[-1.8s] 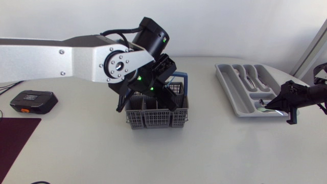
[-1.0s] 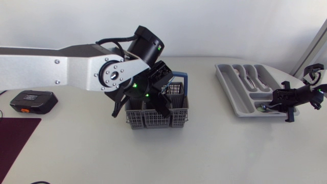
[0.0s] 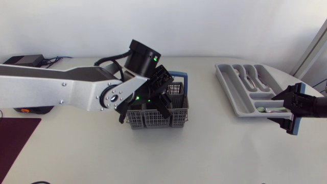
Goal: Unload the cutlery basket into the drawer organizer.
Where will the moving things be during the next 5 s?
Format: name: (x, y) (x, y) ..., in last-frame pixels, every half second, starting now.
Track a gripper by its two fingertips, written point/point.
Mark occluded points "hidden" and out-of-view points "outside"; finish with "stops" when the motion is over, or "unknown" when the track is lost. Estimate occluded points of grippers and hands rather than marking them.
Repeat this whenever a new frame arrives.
small metal spoon: hidden hidden hidden hidden hidden (168, 92) (178, 80) (195, 80) (201, 82) stops
robot's left gripper: (163, 87)/(170, 97) (162, 94)/(169, 102) (163, 94)/(169, 101) (166, 98)/(167, 99) (166, 98)/(166, 98) (166, 78)/(166, 78) (177, 68)/(177, 68) (192, 67)/(193, 67) (197, 66)/(197, 67) (197, 68)/(197, 68) (197, 70)/(197, 70)
robot's right gripper: (266, 120)/(271, 100) (258, 128)/(263, 108) (258, 129)/(265, 109) (257, 133)/(263, 113) (256, 135)/(262, 115) (252, 137)/(258, 117) (236, 124)/(246, 102) (209, 111)/(222, 92) (195, 88)/(205, 78) (194, 84)/(198, 81) (193, 87)/(194, 86)

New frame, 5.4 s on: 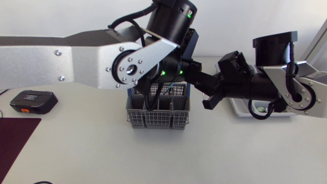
small metal spoon: (201, 83) (199, 93) (228, 100) (256, 107) (277, 109) (279, 106) (274, 109) stops
thin blue straw: (136, 88) (136, 88) (136, 88) (136, 88) (136, 88) (136, 88) (136, 88) (136, 88) (136, 88) (138, 87) (155, 95)
robot's left gripper: (197, 70)/(197, 70) (190, 65)/(202, 70) (163, 35)/(179, 39) (134, 41)/(148, 46) (129, 68)/(141, 75) (125, 71)/(137, 79) (122, 79)/(133, 87) (121, 99)/(131, 109) (124, 120)/(128, 124) (128, 123)/(129, 124) (132, 109)/(133, 110)
robot's right gripper: (194, 87)/(195, 86) (195, 93)/(195, 92) (214, 103)/(215, 102) (252, 109)/(252, 108) (271, 112)/(271, 111) (274, 108)/(274, 107) (275, 110)/(275, 98) (251, 106)/(254, 89) (208, 94)/(211, 89) (185, 82)/(186, 81) (180, 97)/(181, 96)

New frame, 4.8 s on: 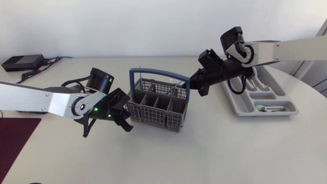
gray cutlery basket with blue handle: (158, 103) (163, 112) (165, 113) stops
thin blue straw: (170, 91) (165, 87) (168, 88) (171, 88) (174, 89) (174, 89) (174, 89) (174, 89) (174, 89) (176, 79) (206, 75)
thin blue straw: (142, 84) (175, 110) (176, 111) (177, 111) stops
robot's left gripper: (130, 115)/(131, 116) (135, 103)/(136, 104) (135, 99)/(136, 100) (136, 96)/(136, 97) (140, 94)/(141, 95) (130, 98)/(133, 101) (132, 99)/(134, 103) stops
robot's right gripper: (182, 88)/(182, 87) (180, 115)/(180, 114) (209, 94)/(210, 93) (199, 116)/(199, 115) (195, 122)/(196, 120) (198, 123)/(204, 110) (191, 90)/(199, 82) (179, 79)/(185, 77) (178, 78)/(180, 78) (179, 72)/(179, 72) (213, 42)/(213, 42)

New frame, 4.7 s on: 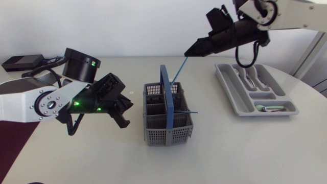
thin blue straw: (178, 73) (225, 77) (253, 86) (250, 94) (244, 94) (240, 95) (239, 96) (238, 97) hidden hidden hidden
robot's left gripper: (130, 102)/(133, 106) (130, 100)/(133, 104) (132, 103)/(135, 107) (132, 103)/(134, 107) (132, 103)/(135, 108) (132, 104)/(135, 108) (134, 107)/(137, 111) stops
robot's right gripper: (184, 58)/(184, 58) (238, 47)/(238, 47) (260, 74)/(261, 74) (249, 81)/(250, 81) (237, 81)/(237, 81) (232, 79)/(239, 77) (221, 86)/(230, 80) (207, 124)/(212, 110) (193, 120)/(196, 110) (191, 116)/(192, 113) (190, 108)/(190, 108)

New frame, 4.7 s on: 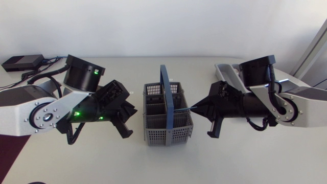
thin blue straw: (178, 110) (177, 111) (177, 113) (177, 114) (177, 114) (176, 114) (175, 114) (174, 113) (173, 113) (172, 113) (171, 111)
robot's right gripper: (190, 111)/(191, 110) (186, 105)/(186, 104) (183, 111)/(184, 105) (178, 118)/(180, 108) (175, 119)/(176, 109) (169, 120)/(171, 109) (167, 115)/(167, 113) (167, 111)/(168, 108) (167, 119)/(169, 108) (164, 121)/(166, 109) (163, 118)/(164, 114)

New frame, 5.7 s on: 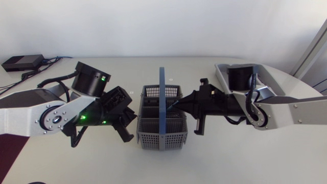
thin blue straw: (167, 109) (184, 91) (215, 72) (248, 80) (250, 85) (241, 92) (237, 98) stops
robot's left gripper: (134, 114)/(137, 118) (135, 114)/(138, 118) (136, 114)/(138, 119) (136, 115)/(139, 119) (136, 112)/(139, 117) (136, 113)/(139, 117) (136, 111)/(139, 115) (135, 111)/(138, 116) (142, 130)/(144, 136) (143, 136)/(144, 139) (145, 153)/(146, 157)
robot's right gripper: (172, 106)/(172, 105) (185, 90)/(185, 89) (222, 60)/(222, 59) (255, 70)/(255, 70) (251, 75)/(251, 75) (237, 83)/(237, 83) (233, 83)/(238, 83) (229, 73)/(237, 72) (201, 87)/(208, 83) (185, 85)/(187, 84) (177, 85)/(177, 85)

